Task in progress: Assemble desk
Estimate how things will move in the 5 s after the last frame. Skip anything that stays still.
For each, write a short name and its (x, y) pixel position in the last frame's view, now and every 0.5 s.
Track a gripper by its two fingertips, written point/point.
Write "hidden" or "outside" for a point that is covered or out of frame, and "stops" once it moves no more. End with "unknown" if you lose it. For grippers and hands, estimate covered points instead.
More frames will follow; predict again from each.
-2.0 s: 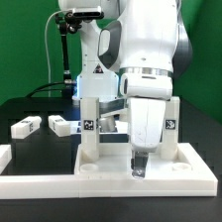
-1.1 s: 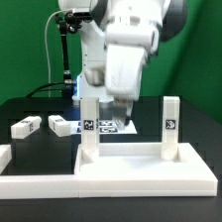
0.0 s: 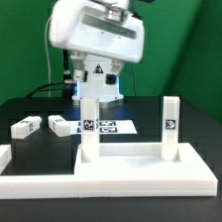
gripper: (77, 80)/(103, 82) (75, 81)/(103, 83) (62, 90)/(89, 87) (58, 95)/(84, 90) (52, 104)/(77, 98) (47, 107)/(72, 104) (55, 115)/(79, 111) (48, 116)/(73, 112) (45, 121)/(69, 117) (45, 122)/(69, 118) (45, 123)/(69, 119)

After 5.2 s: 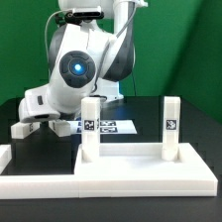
white tagged desk leg: (59, 125) (59, 125) (59, 125) (59, 125) (63, 126) (65, 121) (66, 115) (72, 98) (85, 77) (94, 69) (103, 70)
gripper: (45, 122)/(69, 119) (43, 121)/(68, 119) (46, 122)/(71, 119) (49, 125)/(73, 122) (52, 124)/(69, 122) (55, 124)/(66, 122) (56, 117)/(66, 115) (62, 89)/(73, 87) (86, 75)/(97, 73) (83, 71)/(95, 70) (99, 69)/(113, 69)

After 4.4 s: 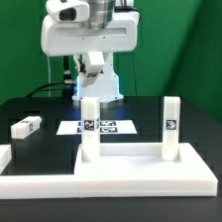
white tagged desk leg: (93, 69) (101, 70) (109, 71) (115, 76) (125, 81) (161, 89) (174, 99) (181, 108) (185, 114) (185, 117) (184, 122)
gripper: (82, 71)/(95, 70) (99, 72)/(113, 72) (104, 73)/(119, 73) (104, 77)/(120, 78) (119, 81)/(136, 82) (158, 91)/(176, 89) (161, 96)/(178, 95) (176, 112)/(193, 111) (179, 118)/(196, 118) (177, 118)/(194, 118) (175, 119)/(192, 118)

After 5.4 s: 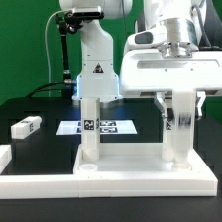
white tagged desk leg: (183, 126) (177, 134) (176, 133) (176, 133) (176, 133) (176, 133) (176, 133) (176, 133) (176, 133) (179, 133) (180, 133)
gripper: (173, 119)/(193, 118) (164, 119)/(202, 118) (164, 119)/(202, 118) (163, 118)/(201, 118) (150, 101)/(188, 98) (150, 101)/(188, 98) (150, 106)/(188, 102) (153, 107)/(192, 102) (159, 117)/(197, 113) (166, 119)/(191, 117) (171, 118)/(188, 118)

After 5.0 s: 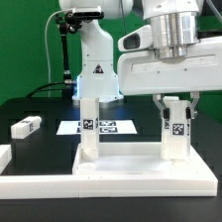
white tagged desk leg: (180, 133) (183, 136) (186, 137) (186, 137) (186, 137) (185, 138) (183, 138) stops
gripper: (171, 118)/(188, 118) (170, 123)/(181, 124) (180, 123)/(183, 127) (174, 118)/(194, 123) (169, 118)/(206, 121) (169, 122)/(205, 122) (179, 121)/(195, 123) (182, 121)/(189, 125) (189, 122)/(195, 126) (178, 121)/(209, 124) (168, 121)/(209, 121)

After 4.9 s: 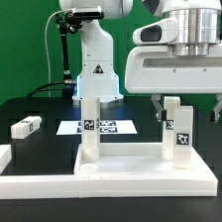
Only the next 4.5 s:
gripper: (168, 120)/(209, 121) (176, 121)/(201, 121) (174, 121)/(188, 123) (173, 120)/(180, 123) (168, 120)/(200, 125) (164, 120)/(205, 121) (174, 120)/(200, 120) (178, 119)/(195, 121) (178, 119)/(186, 122) (181, 116)/(195, 121)

